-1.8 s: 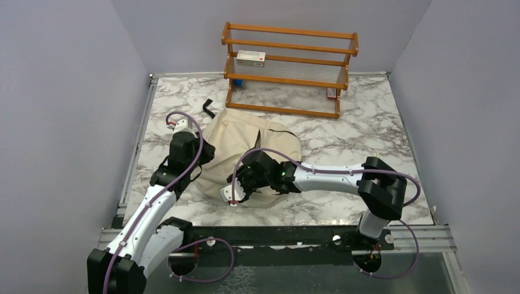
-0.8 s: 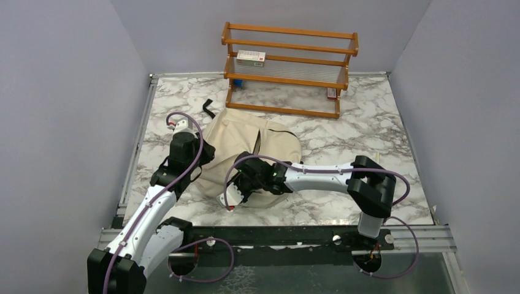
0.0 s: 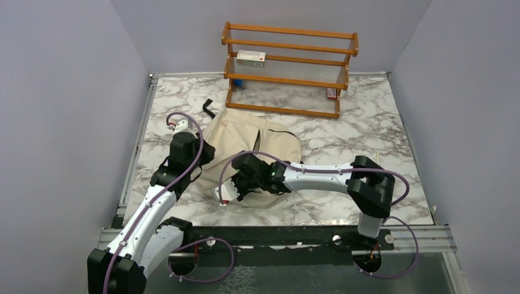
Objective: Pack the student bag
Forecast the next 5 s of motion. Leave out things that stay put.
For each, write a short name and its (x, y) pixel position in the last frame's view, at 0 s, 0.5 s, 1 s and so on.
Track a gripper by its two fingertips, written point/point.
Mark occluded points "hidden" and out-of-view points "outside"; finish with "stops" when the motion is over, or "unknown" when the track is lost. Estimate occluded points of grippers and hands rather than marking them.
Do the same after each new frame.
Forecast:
robot's left gripper: (211, 149)/(213, 148) (211, 150)/(213, 149) (212, 150)/(216, 149) (224, 151)/(232, 151) (231, 152)/(240, 156) (237, 149)/(248, 154) (241, 149)/(251, 153) (244, 156)/(244, 156) (243, 162)/(243, 162) (242, 164)/(242, 164) (240, 166)/(240, 166)
robot's right gripper: (232, 183)/(232, 183) (231, 177)/(231, 177) (236, 160)/(236, 160) (241, 148)/(241, 148) (237, 138)/(237, 138) (235, 138)/(235, 138) (235, 139)/(235, 139) (237, 139)/(237, 139) (246, 132)/(246, 132) (254, 117)/(254, 117) (251, 116)/(251, 116)

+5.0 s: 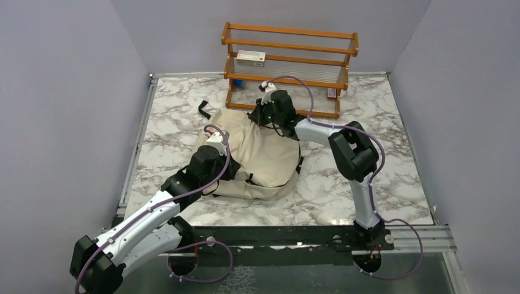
beige backpack: (249, 157) (248, 158) (247, 159) (247, 159) (250, 159) (264, 159) (279, 159) stops
robot's left gripper: (240, 166)/(240, 166) (235, 165)/(245, 166) (227, 142)/(239, 141) (204, 135)/(220, 132) (203, 144)/(219, 141) (204, 137)/(220, 135) (198, 114)/(215, 111) (197, 108)/(215, 107) (190, 114)/(209, 111) (190, 117)/(208, 115) (190, 121)/(208, 118)
robot's right gripper: (251, 115)/(251, 115) (259, 107)/(262, 105) (276, 114)/(289, 110) (287, 155)/(304, 157) (289, 165)/(293, 167) (317, 157)/(317, 157) (323, 138)/(339, 142) (315, 126)/(338, 125) (323, 123)/(347, 123) (331, 122)/(356, 125) (333, 124)/(358, 127)

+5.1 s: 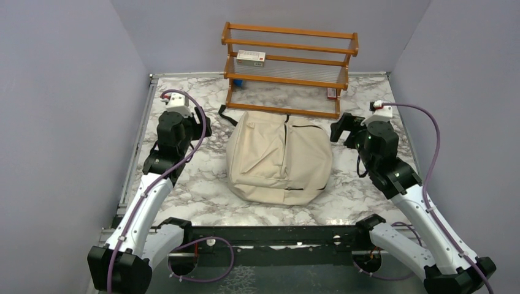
beige backpack: (279, 159) (279, 159) (279, 159) (279, 159) (279, 159) (279, 159) (279, 161) (279, 164) (277, 167) (275, 169) (273, 169)
robot's left gripper: (190, 120)/(208, 118) (197, 121)/(215, 120) (209, 127)/(226, 127) (209, 127)/(227, 127) (209, 128)/(227, 128) (217, 123)/(234, 123) (241, 129)/(257, 129) (253, 128)/(268, 128) (258, 136)/(265, 136) (262, 135)/(262, 135) (262, 135)/(262, 135)
robot's right gripper: (334, 123)/(359, 128) (308, 125)/(329, 126) (281, 117)/(294, 118) (280, 119)/(287, 120) (282, 117)/(282, 117) (280, 119)/(280, 119) (279, 139)/(279, 139) (283, 152)/(283, 152) (281, 160)/(281, 160) (266, 178)/(266, 178) (257, 194)/(257, 194)

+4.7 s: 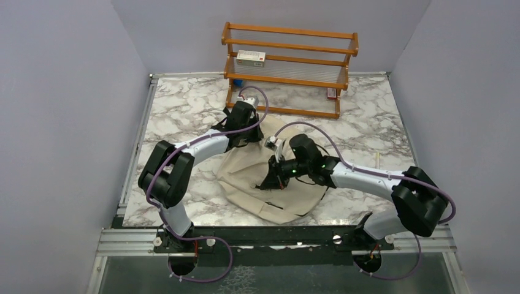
robot's left gripper: (262, 135)/(262, 135) (260, 134)/(264, 134) (259, 124)/(272, 128) (266, 151)/(277, 157) (268, 155)/(279, 163) (272, 162)/(283, 173) (265, 160)/(277, 172) (263, 164)/(274, 175) (265, 168)/(272, 176) (265, 164)/(266, 165) (262, 159)/(262, 159)
robot's right gripper: (260, 188)/(260, 188) (260, 187)/(264, 182) (297, 157)/(311, 158) (291, 159)/(305, 162) (286, 160)/(293, 163) (295, 169)/(295, 169) (295, 168)/(295, 168) (295, 168)/(295, 168) (296, 167)/(296, 167) (306, 158)/(316, 162) (344, 152)/(360, 163)

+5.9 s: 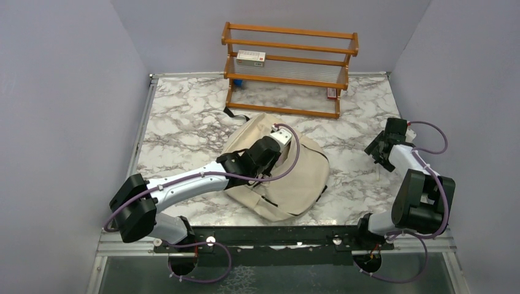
white pen with yellow cap: (378, 163) (378, 163) (378, 163) (362, 149) (340, 142) (303, 151) (298, 162) (310, 165) (311, 166) (310, 165) (296, 156)
robot's right gripper: (371, 155)/(385, 166) (368, 163)/(380, 173) (366, 160)/(373, 166) (360, 157)/(360, 157) (340, 141)/(340, 141) (307, 149)/(307, 149) (290, 162)/(290, 162) (301, 152)/(305, 154) (306, 161)/(314, 162) (310, 166)/(311, 167) (295, 155)/(297, 155)

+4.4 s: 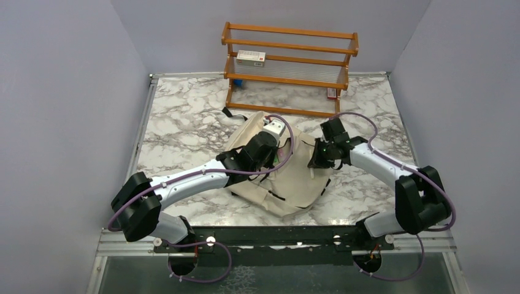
white pen with yellow cap: (312, 166) (296, 156) (295, 159) (290, 157) (287, 155) hidden hidden hidden hidden hidden hidden
robot's left gripper: (273, 152)/(273, 152) (273, 152)/(273, 152) (273, 152)/(273, 152) (273, 152)/(273, 152) (273, 152)/(273, 152) (272, 151)/(272, 151) (271, 152)/(272, 152) (262, 152)/(268, 154) (244, 156)/(252, 157) stops
robot's right gripper: (310, 165)/(311, 166) (295, 155)/(296, 155) (293, 160)/(294, 160) (288, 161)/(290, 162) (278, 150)/(279, 151) (268, 148)/(272, 150) (284, 140)/(290, 142) (299, 150)/(308, 150) (268, 177)/(275, 177) (262, 179)/(269, 181) (260, 180)/(266, 183)

